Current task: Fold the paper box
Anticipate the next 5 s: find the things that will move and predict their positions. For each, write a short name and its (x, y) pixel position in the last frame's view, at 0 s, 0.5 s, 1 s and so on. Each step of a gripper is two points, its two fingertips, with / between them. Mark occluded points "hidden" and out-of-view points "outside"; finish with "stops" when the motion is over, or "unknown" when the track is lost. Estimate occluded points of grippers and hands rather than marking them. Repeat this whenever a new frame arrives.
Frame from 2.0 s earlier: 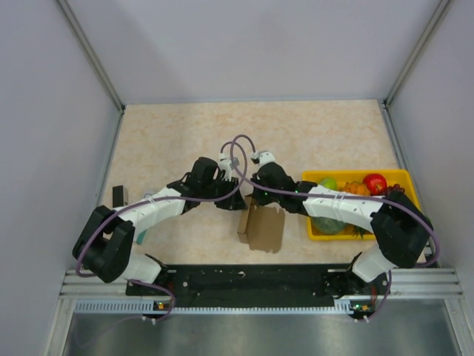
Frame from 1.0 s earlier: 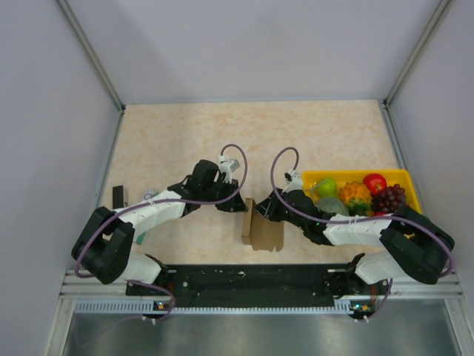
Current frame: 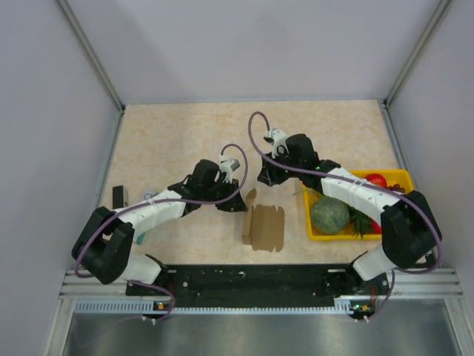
brown cardboard box: (262, 225) (262, 225) (262, 225) (264, 224) (267, 222) (269, 219) (268, 216) (261, 217) stops
robot's left gripper: (245, 208)/(247, 209) (245, 208)/(247, 208) (245, 208)/(247, 209) (245, 208)/(247, 209) (245, 208)/(247, 209) (244, 208)/(248, 209) (243, 209)/(248, 210) (228, 216)/(240, 217) (214, 213)/(228, 205) (231, 211)/(242, 202) (240, 209)/(244, 207)
robot's right gripper: (258, 179)/(264, 175) (259, 193)/(261, 185) (253, 192)/(254, 184) (251, 192)/(251, 189) (251, 194)/(251, 194) (253, 200)/(253, 200) (247, 202)/(247, 202) (240, 210)/(240, 210) (239, 211)/(239, 211) (239, 212)/(239, 212) (239, 215)/(239, 215)

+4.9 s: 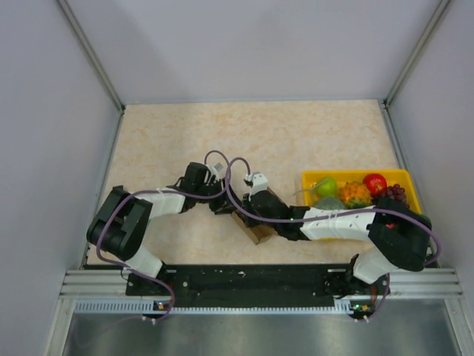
brown cardboard box: (258, 217) (261, 219) (263, 222) (266, 225) (267, 225) (268, 221) (269, 218) (274, 215) (267, 213) (259, 206) (256, 204)
robot's left gripper: (238, 210)/(244, 206) (240, 209)/(244, 208) (240, 217)/(248, 214) (244, 214)/(252, 215) (248, 217)/(254, 219) (251, 217)/(256, 220) (251, 218)/(253, 219) (251, 216)/(252, 216) (240, 218)/(241, 218) (233, 210)/(234, 210) (234, 208)/(235, 208)
robot's right gripper: (239, 214)/(239, 214) (241, 217)/(241, 217) (245, 221)/(245, 221) (247, 224)/(247, 224) (249, 225)/(249, 225) (256, 222)/(256, 222) (268, 220)/(268, 220) (278, 228)/(287, 228) (280, 228)/(295, 231) (269, 219)/(280, 221) (268, 211)/(275, 214)

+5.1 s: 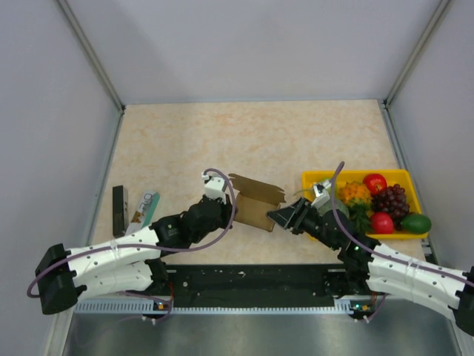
brown cardboard box: (256, 203) (256, 208) (254, 210) (251, 212) (247, 212) (248, 216) (250, 217) (256, 215) (254, 219) (252, 219) (251, 214)
robot's left gripper: (235, 208)/(235, 208) (236, 209)/(237, 209) (235, 209)/(238, 210) (232, 208)/(232, 208) (226, 208)/(226, 208) (224, 208)/(240, 210) (216, 214)/(234, 217) (226, 220)/(233, 221) (231, 218)/(234, 216) (234, 216)/(234, 216) (234, 214)/(234, 213)
robot's right gripper: (268, 212)/(273, 214) (268, 213)/(271, 213) (267, 212)/(270, 212) (262, 214)/(264, 213) (255, 218)/(258, 217) (257, 219)/(260, 217) (264, 220)/(266, 218) (270, 219)/(272, 219) (269, 224)/(271, 223) (267, 223)/(269, 222) (265, 220)/(273, 216)

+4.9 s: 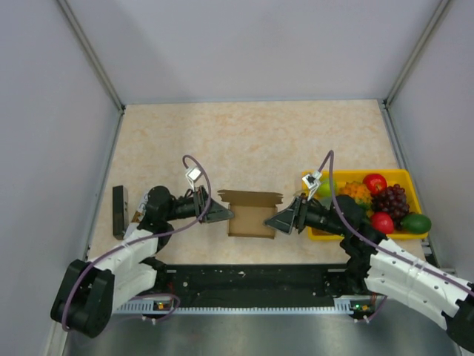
robot's left gripper: (234, 214)/(234, 213) (232, 215)/(234, 212) (225, 222)/(234, 217) (206, 195)/(209, 193) (232, 189)/(232, 189) (237, 197)/(237, 197) (239, 202)/(239, 202) (240, 203)/(240, 203) (241, 204)/(241, 204) (240, 199)/(241, 199) (212, 192)/(218, 191)
robot's right gripper: (264, 220)/(270, 216) (276, 228)/(294, 223) (258, 243)/(268, 235) (242, 243)/(242, 243) (230, 247)/(230, 247) (235, 245)/(235, 245) (233, 237)/(233, 237) (234, 231)/(234, 231) (232, 230)/(232, 230) (241, 233)/(241, 233) (262, 204)/(265, 202)

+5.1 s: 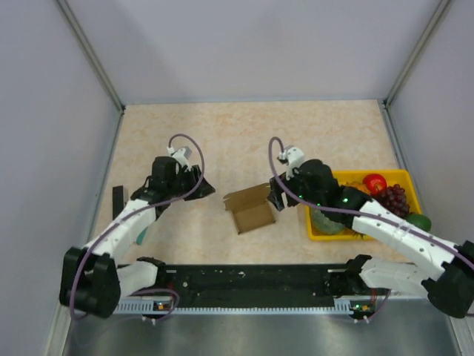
brown cardboard box: (250, 208) (250, 208) (250, 208) (251, 209) (253, 209) (246, 204) (241, 199) (243, 200) stops
robot's left gripper: (206, 191)/(214, 190) (220, 202)/(230, 206) (219, 201)/(227, 205) (225, 201)/(229, 203) (229, 205)/(231, 206) (223, 198)/(223, 198) (222, 185)/(222, 185) (222, 189)/(224, 189) (217, 188)/(228, 191) (218, 191)/(226, 193) (219, 194)/(225, 196)
robot's right gripper: (268, 196)/(284, 185) (271, 190)/(280, 182) (273, 193)/(280, 186) (271, 192)/(277, 185) (266, 189)/(269, 185) (266, 193)/(266, 193) (263, 188)/(263, 188) (264, 189)/(265, 188) (263, 191)/(270, 185) (264, 194)/(269, 188) (264, 193)/(267, 189)

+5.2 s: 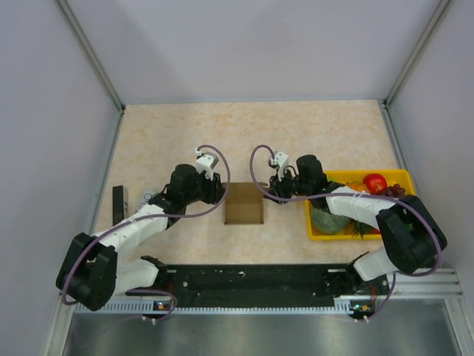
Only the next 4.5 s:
robot's right gripper: (264, 195)/(266, 191) (264, 194)/(266, 192) (264, 195)/(265, 193) (263, 191)/(266, 185) (260, 189)/(265, 182) (263, 186)/(269, 177) (258, 184)/(262, 176) (259, 180)/(259, 178) (257, 187)/(257, 187) (259, 184)/(259, 184)

